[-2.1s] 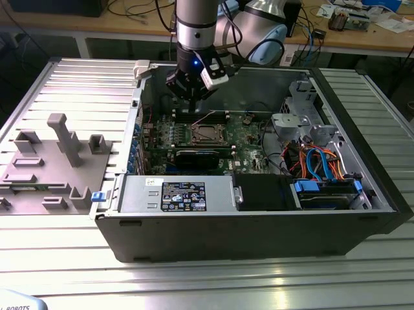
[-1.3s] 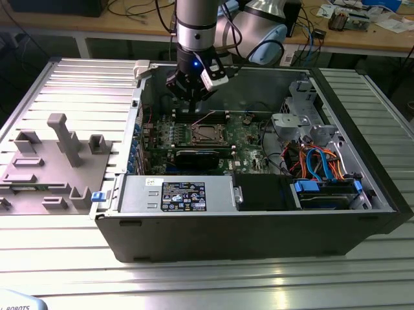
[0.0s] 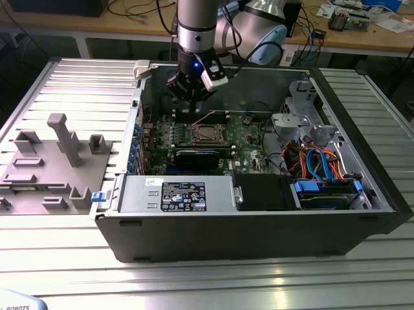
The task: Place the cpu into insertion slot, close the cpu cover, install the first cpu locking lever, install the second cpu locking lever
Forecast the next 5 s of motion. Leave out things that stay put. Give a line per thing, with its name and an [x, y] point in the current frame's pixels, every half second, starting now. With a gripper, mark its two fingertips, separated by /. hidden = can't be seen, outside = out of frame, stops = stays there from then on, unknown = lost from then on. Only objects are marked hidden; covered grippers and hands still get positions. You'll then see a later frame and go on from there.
gripper: [193, 112]/[192, 112] [194, 114]/[194, 114] [196, 117]/[196, 117] [198, 118]/[197, 118] [198, 118]/[198, 118] [197, 119]/[197, 119] [199, 120]/[199, 120] [203, 122]/[203, 122] [204, 123]/[204, 123] [208, 124]/[208, 124] [210, 124]/[210, 124]

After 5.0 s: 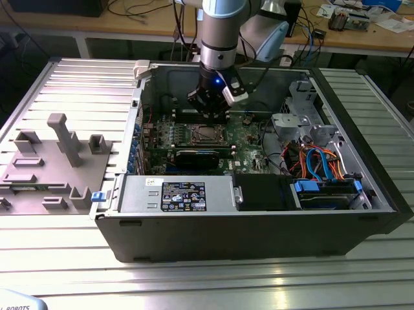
gripper: [210, 124]/[210, 124] [210, 122]/[210, 122] [211, 121]/[211, 121] [211, 125]/[211, 125] [212, 131]/[212, 131] [213, 127]/[212, 127] [213, 126]/[212, 126] [213, 126]/[212, 126] [213, 127]/[213, 127] [214, 132]/[214, 132] [214, 138]/[213, 138]

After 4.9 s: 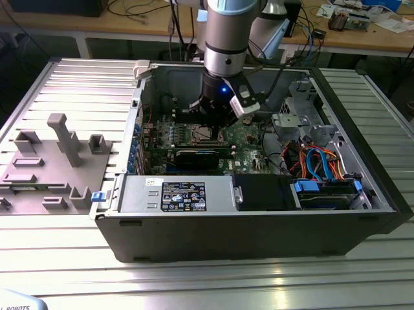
gripper: [214, 138]/[214, 138] [211, 136]/[211, 136] [205, 139]/[204, 139] [198, 141]/[198, 141] [192, 145]/[192, 145] [191, 145]/[191, 145] [191, 144]/[190, 144] [191, 143]/[190, 143] [190, 144]/[190, 144] [191, 143]/[190, 143] [198, 139]/[198, 139]

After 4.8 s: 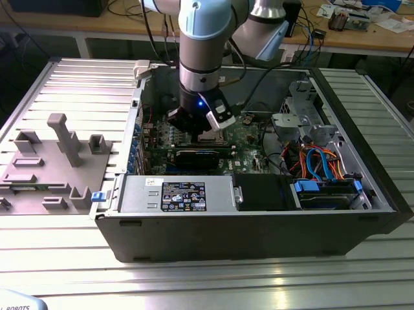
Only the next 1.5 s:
gripper: [194, 141]/[194, 141] [205, 138]/[205, 138] [209, 136]/[209, 136] [209, 133]/[209, 133]

